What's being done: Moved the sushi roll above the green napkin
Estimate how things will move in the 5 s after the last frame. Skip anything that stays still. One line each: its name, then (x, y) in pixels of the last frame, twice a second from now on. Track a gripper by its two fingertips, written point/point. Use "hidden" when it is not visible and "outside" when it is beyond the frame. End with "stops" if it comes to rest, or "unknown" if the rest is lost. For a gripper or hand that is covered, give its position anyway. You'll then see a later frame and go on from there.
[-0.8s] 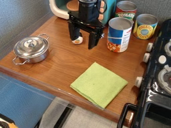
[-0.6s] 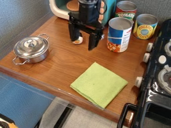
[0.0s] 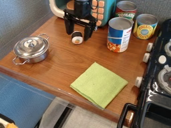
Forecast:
black and white sushi roll: (77, 38) (77, 38) (76, 38) (76, 38) (78, 36) (85, 43) (96, 60) (106, 73) (113, 69) (119, 65) (119, 65)
black robot gripper: (69, 34)/(85, 40) (64, 31)/(81, 34) (63, 35)/(81, 35) (67, 40)/(82, 40) (72, 41)/(85, 41) (78, 45)/(92, 48) (85, 57)/(103, 63) (90, 66)/(111, 76) (87, 66)/(108, 76) (84, 65)/(106, 76) (84, 65)/(106, 76)

